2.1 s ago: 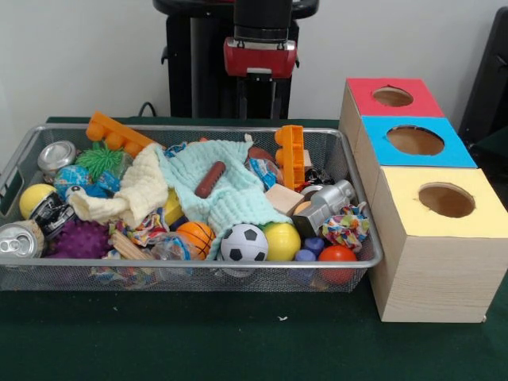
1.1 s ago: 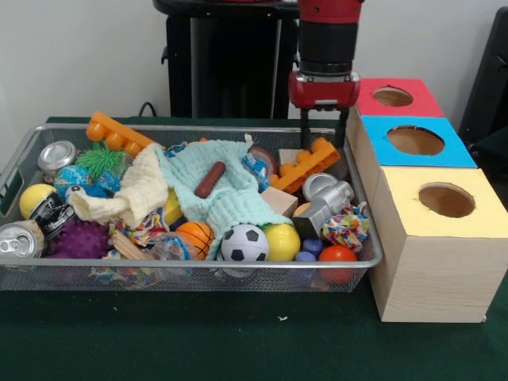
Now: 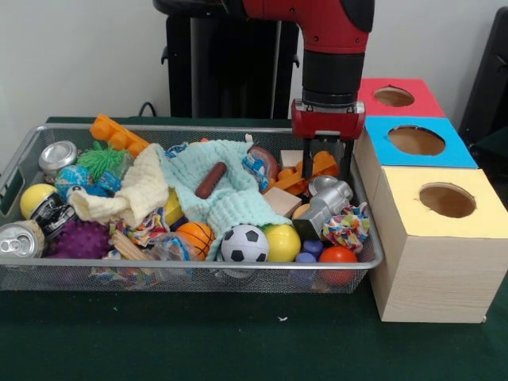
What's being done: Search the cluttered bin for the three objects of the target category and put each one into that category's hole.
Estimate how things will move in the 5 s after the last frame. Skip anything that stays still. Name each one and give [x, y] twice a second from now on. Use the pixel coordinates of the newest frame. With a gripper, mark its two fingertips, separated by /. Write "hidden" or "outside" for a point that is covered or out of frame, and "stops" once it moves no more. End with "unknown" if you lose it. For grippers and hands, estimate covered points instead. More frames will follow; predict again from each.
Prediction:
crumpled multicolored paper: [347, 229] [347, 229] [347, 229] [347, 229] [347, 229] [347, 229] [344, 231] [340, 231] [339, 227] [349, 203] [365, 171]
silver toy robot: [323, 210] [323, 210] [323, 210] [323, 210] [323, 210] [323, 210] [323, 208] [322, 209] [320, 208] [317, 202] [313, 196]
gripper: [334, 179]/[308, 178] [346, 180]/[319, 179] [356, 180]/[327, 179] [363, 196]/[332, 195] [362, 211]/[331, 208] [351, 222]/[321, 219] [346, 225]/[316, 222] [325, 232]/[325, 232] [320, 232]/[320, 232] [334, 198]/[334, 198] [350, 161]/[350, 161]

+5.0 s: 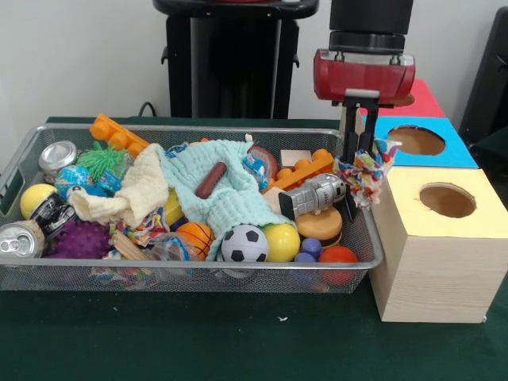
crumpled multicolored paper: [365, 171] [390, 156] [416, 152] [439, 154] [459, 164] [463, 166] [456, 162] [448, 160] [444, 157] [446, 161] [451, 171]
gripper: [350, 162]/[350, 162] [369, 145]/[369, 145] [400, 138]/[400, 138] [422, 143]/[422, 143] [445, 152]/[445, 152] [452, 154]/[452, 154] [444, 151]/[444, 151] [435, 147]/[435, 147] [431, 143]/[431, 143] [430, 144]/[430, 144] [434, 154]/[434, 154]

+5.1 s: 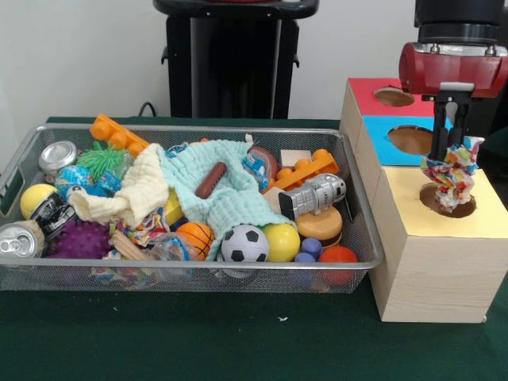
crumpled multicolored paper: [452, 173] [465, 176] [473, 175] [460, 180] [448, 186] [442, 194] [440, 200] [444, 202] [447, 201] stops
gripper: [436, 155]/[436, 155] [451, 161]/[451, 161] [464, 157]/[464, 157] [454, 161]/[454, 161] [437, 169]/[437, 169] [426, 180]/[426, 180] [426, 193]/[426, 193] [436, 198]/[436, 198] [440, 199]/[440, 199] [452, 201]/[427, 199] [457, 198]/[424, 195]

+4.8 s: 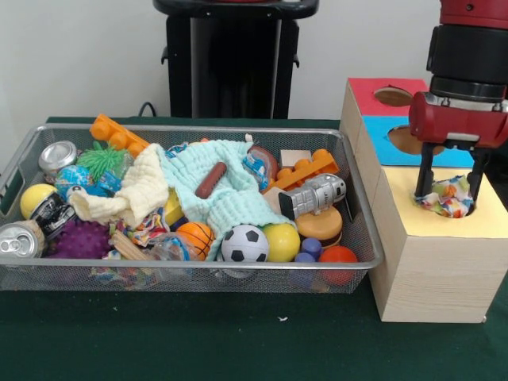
gripper: [457, 199]/[424, 196] [460, 174]/[427, 172] [474, 148]/[440, 147] [475, 136]/[463, 135] [470, 136]/[470, 136] [466, 154]/[466, 154] [461, 168]/[461, 168] [447, 179]/[447, 179] [436, 197]/[436, 197] [424, 210]/[424, 210] [424, 211]/[424, 211]

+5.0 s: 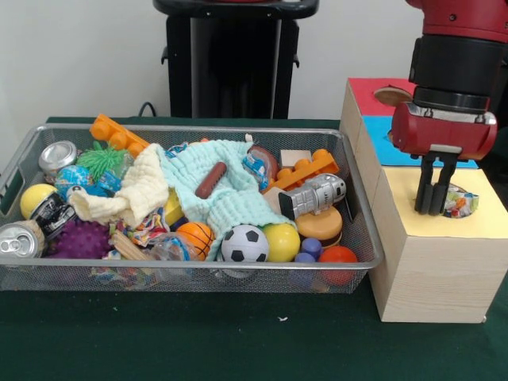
gripper: [424, 211]/[424, 211] [424, 213]/[424, 213] [425, 212]/[425, 212] [425, 211]/[425, 211] [426, 213]/[426, 213] [430, 201]/[430, 201] [447, 166]/[447, 166] [433, 196]/[433, 196] [423, 222]/[423, 222] [425, 218]/[425, 218] [447, 158]/[447, 158]

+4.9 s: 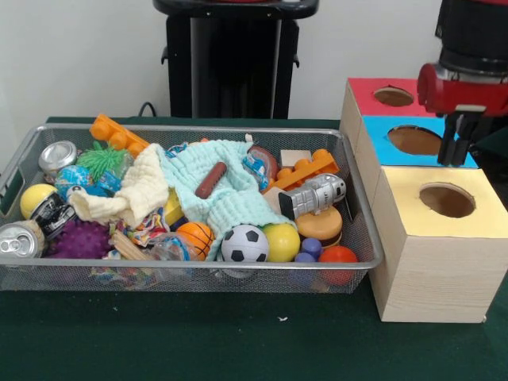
gripper: [443, 169]/[443, 169] [452, 135]/[452, 135] [391, 154]/[391, 154] [338, 175]/[338, 175] [317, 183]/[317, 183] [301, 174]/[301, 174] [276, 154]/[276, 154] [216, 133]/[216, 133] [170, 132]/[170, 132] [207, 155]/[207, 155] [218, 179]/[218, 179]

